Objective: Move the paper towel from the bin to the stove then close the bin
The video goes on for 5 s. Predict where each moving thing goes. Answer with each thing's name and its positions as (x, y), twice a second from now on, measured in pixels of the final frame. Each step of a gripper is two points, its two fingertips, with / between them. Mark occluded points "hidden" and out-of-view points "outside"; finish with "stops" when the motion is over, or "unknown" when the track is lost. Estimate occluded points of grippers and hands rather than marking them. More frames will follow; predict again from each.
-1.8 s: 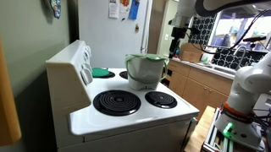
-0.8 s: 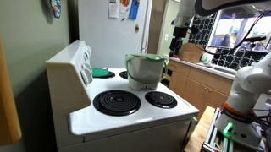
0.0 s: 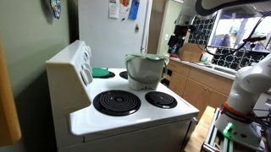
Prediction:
gripper: (176, 53)/(169, 53) (176, 55)/(169, 52) (176, 54)/(168, 51) (174, 52)/(167, 47) (171, 52)/(167, 44) (171, 52)/(167, 44) (171, 52)/(167, 44) (170, 54)/(165, 46) (163, 56)/(158, 48) (159, 60)/(154, 52) (158, 59)/(153, 50)

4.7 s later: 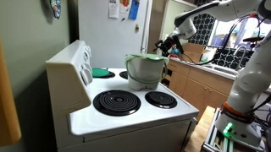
green bin lid: (147, 57) (147, 57) (146, 57) (146, 56) (146, 56) (146, 52) (147, 47) (148, 43) (151, 40) stops
gripper: (159, 60)/(154, 52) (158, 58)/(153, 49) (158, 59)/(153, 50) (158, 60)/(153, 51) (158, 58)/(153, 50) (158, 51)/(155, 40) (159, 43)/(158, 31) (162, 37)/(162, 23) (167, 31)/(171, 15) (166, 31)/(169, 15) (161, 34)/(162, 21)

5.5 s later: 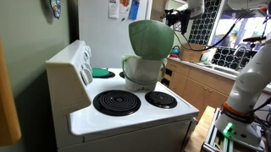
gripper: (161, 33)/(161, 20) (156, 34)/(153, 21) (151, 41)/(145, 31) (151, 41)/(145, 30) (150, 48)/(141, 41) (148, 57)/(138, 52) (147, 61)/(138, 57) (151, 62)/(140, 59) (150, 64)/(144, 63) (145, 64)/(145, 64) (144, 54)/(144, 54)

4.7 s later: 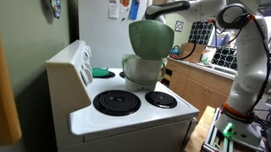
gripper: (144, 62)/(144, 62) (145, 48)/(145, 48) (150, 35)/(150, 35) (152, 38)/(152, 38) (152, 38)/(152, 38) (146, 44)/(146, 44) (142, 49)/(141, 49) (145, 50)/(139, 46) (151, 38)/(143, 32) (153, 33)/(145, 27) (156, 29)/(150, 23)

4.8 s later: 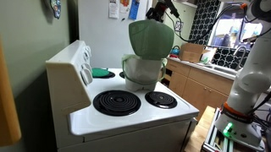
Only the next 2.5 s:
green bin lid: (151, 39) (151, 39) (151, 39) (151, 39) (149, 44) (144, 57)
gripper: (153, 32)/(147, 26) (160, 26)/(157, 21) (159, 25)/(161, 21) (158, 26)/(163, 23) (157, 31)/(160, 28) (157, 31)/(157, 28)

